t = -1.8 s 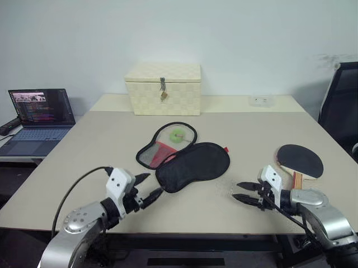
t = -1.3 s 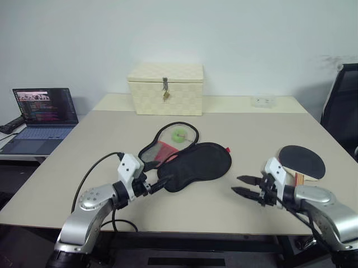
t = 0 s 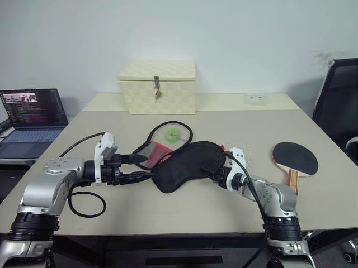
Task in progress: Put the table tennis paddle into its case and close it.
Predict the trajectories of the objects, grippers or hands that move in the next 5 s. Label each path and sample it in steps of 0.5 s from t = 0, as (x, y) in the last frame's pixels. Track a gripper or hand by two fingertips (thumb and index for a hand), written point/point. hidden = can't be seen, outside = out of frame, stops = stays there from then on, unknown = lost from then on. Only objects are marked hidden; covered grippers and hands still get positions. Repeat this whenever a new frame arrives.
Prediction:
black and red paddle case: (178, 157) (177, 156) (185, 155) (196, 154) (202, 153) (202, 154) (201, 154) (201, 154) stops
green zipper charm: (173, 135) (172, 135) (175, 135) (179, 135) stops
left gripper: (149, 158)/(154, 174) (153, 160)/(158, 177) (155, 162)/(160, 179) (157, 163)/(162, 181) (159, 164)/(164, 182) stops
right gripper: (205, 167)/(200, 170) (196, 170)/(193, 173) (208, 164)/(206, 166) (225, 155)/(223, 158) (240, 152)/(238, 155) (233, 161)/(230, 164) (224, 164)/(217, 172) (224, 163)/(215, 173) (225, 162)/(214, 172) (220, 164)/(212, 173) (213, 166)/(210, 173)

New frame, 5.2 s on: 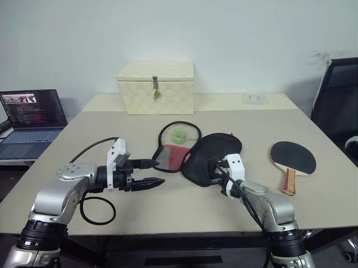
black and red paddle case: (197, 154) (206, 156) (208, 156) stops
table tennis paddle: (293, 163) (293, 163) (290, 162) (292, 162) (290, 162) (289, 162) (278, 153) (236, 133) (231, 146) stops
left gripper: (160, 163)/(165, 180) (162, 163)/(167, 181) (164, 163)/(169, 181) (169, 164)/(174, 181) (177, 160)/(180, 179) (175, 161)/(179, 180) (173, 161)/(177, 180) (172, 160)/(176, 179) (164, 154)/(169, 172) (164, 154)/(169, 172) (161, 155)/(164, 166)
right gripper: (210, 166)/(209, 174) (242, 169)/(241, 173) (247, 162)/(246, 166) (278, 142)/(266, 155) (289, 160)/(275, 170) (288, 169)/(277, 172) (280, 163)/(274, 166) (244, 151)/(238, 152) (239, 158)/(233, 160) (240, 159)/(228, 163) (241, 155)/(228, 162)

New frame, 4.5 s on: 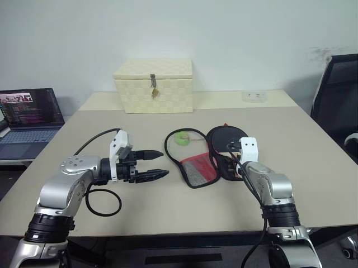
black and red paddle case: (208, 156) (209, 156) (210, 156) (210, 156) (208, 156) (210, 156) (214, 156) (221, 154) (230, 152) stops
table tennis paddle: (230, 147) (231, 148) (233, 148) (233, 148) (232, 147) (233, 148) (237, 148) (237, 149) (235, 149) (232, 149) (229, 149)
left gripper: (164, 154)/(169, 172) (161, 155)/(164, 166) (157, 157)/(158, 160) (173, 150)/(173, 151) (193, 139)/(193, 141) (170, 152)/(170, 154) (177, 157)/(177, 158) (194, 148)/(194, 149) (216, 131)/(216, 133) (211, 127)/(211, 129) (199, 128)/(199, 130)
right gripper: (240, 159)/(228, 163) (241, 155)/(228, 162) (241, 152)/(228, 160) (248, 150)/(233, 159) (256, 150)/(240, 158) (248, 155)/(235, 166) (244, 157)/(231, 167) (248, 155)/(234, 165) (255, 153)/(240, 163) (254, 153)/(241, 160) (246, 154)/(236, 159)

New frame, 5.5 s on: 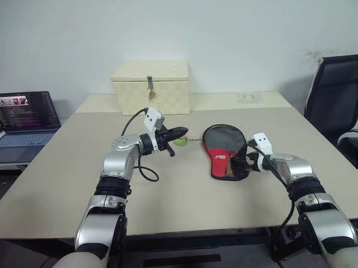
black and red paddle case: (225, 152) (222, 152) (203, 160) (190, 176) (190, 186) (191, 190) (192, 193) (194, 193) stops
table tennis paddle: (226, 149) (222, 149) (204, 156) (191, 172) (191, 181) (192, 184) (193, 187) (195, 187) stops
green zipper charm: (180, 140) (176, 141) (173, 140) (172, 144) (170, 148) (169, 150) (168, 152) (172, 151) (175, 150) stops
left gripper: (188, 129)/(188, 131) (180, 133)/(180, 134) (170, 152)/(170, 154) (175, 162)/(175, 164) (176, 167)/(176, 169) (176, 169)/(176, 170) (176, 170)/(176, 172) (169, 157)/(175, 161) (161, 142)/(175, 147) (167, 148)/(181, 155) (172, 151)/(176, 153)
right gripper: (238, 155)/(230, 159) (231, 157)/(228, 160) (207, 167)/(205, 169) (196, 183)/(194, 185) (199, 191)/(195, 197) (207, 191)/(198, 202) (214, 192)/(202, 208) (206, 180)/(194, 197) (197, 173)/(184, 187) (198, 173)/(184, 186) (196, 169)/(182, 181)

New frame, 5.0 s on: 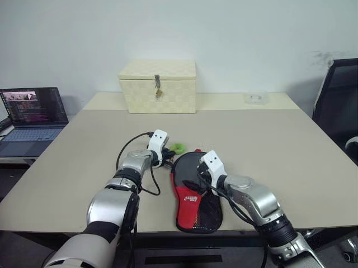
green zipper charm: (177, 149) (175, 146) hidden hidden hidden (224, 149) (237, 151) (235, 164) stops
left gripper: (172, 151)/(176, 153) (172, 147)/(173, 150) (187, 145)/(188, 147) (202, 146)/(204, 148) (204, 147)/(205, 149) (222, 150)/(224, 152) (235, 152)/(237, 154) (233, 162)/(234, 164) (204, 147)/(211, 153) (175, 131)/(189, 141) (187, 151)/(197, 165)
right gripper: (196, 169)/(182, 181) (195, 170)/(182, 183) (196, 178)/(183, 191) (195, 187)/(183, 200) (194, 186)/(181, 199) (196, 187)/(183, 199) (196, 187)/(183, 199) (194, 187)/(181, 199) (204, 183)/(191, 198) (215, 179)/(202, 196) (226, 170)/(216, 186)
human hand: outside outside outside (1, 109)/(5, 108) (12, 109)/(20, 113) (12, 123)/(25, 121) (6, 128)/(15, 131) outside outside outside outside

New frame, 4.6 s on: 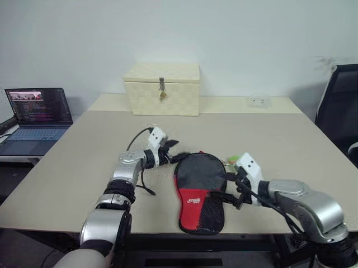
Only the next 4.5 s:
green zipper charm: (234, 163) (234, 163) (233, 164) (236, 173) (241, 184) (245, 200) (243, 234) (232, 253) (222, 245) (218, 246)
left gripper: (179, 142)/(191, 154) (189, 154)/(199, 167) (199, 165)/(206, 181) (202, 168)/(210, 186) (204, 171)/(211, 189) (207, 173)/(212, 192) (208, 173)/(213, 192) (210, 173)/(215, 191) (210, 173)/(216, 191) (176, 165)/(184, 182)
right gripper: (220, 175)/(209, 193) (227, 169)/(218, 185) (233, 162)/(228, 176) (237, 173)/(232, 182) (242, 186)/(239, 193) (246, 203)/(244, 208) (244, 237)/(242, 243) (236, 251)/(235, 257) (233, 213)/(232, 233) (230, 162)/(225, 173)

